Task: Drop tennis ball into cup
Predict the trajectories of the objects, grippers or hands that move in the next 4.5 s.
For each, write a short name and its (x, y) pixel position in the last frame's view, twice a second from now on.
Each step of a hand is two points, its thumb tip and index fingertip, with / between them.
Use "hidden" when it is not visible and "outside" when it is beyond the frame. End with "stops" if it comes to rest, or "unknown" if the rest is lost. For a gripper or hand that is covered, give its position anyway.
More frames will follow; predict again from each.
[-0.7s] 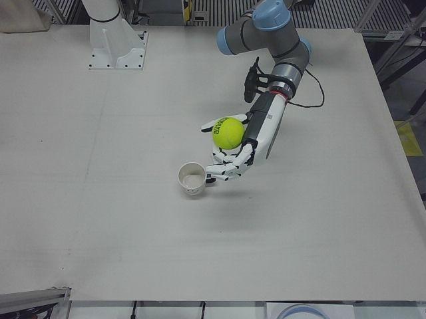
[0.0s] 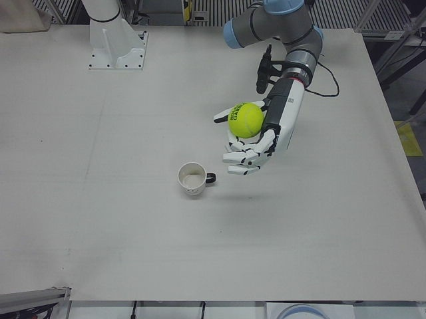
yellow tennis ball: (246, 120) (226, 137) (207, 153) (197, 157) (187, 160) (179, 163) (187, 174) (191, 178) stops
white robot hand: (215, 120)/(226, 157) (201, 133)/(211, 164) (187, 147)/(195, 171) (179, 151)/(185, 174) (171, 153)/(177, 176) (164, 155)/(169, 179) (176, 147)/(177, 181) (198, 138)/(200, 184) (225, 129)/(231, 187) (252, 120)/(261, 190)

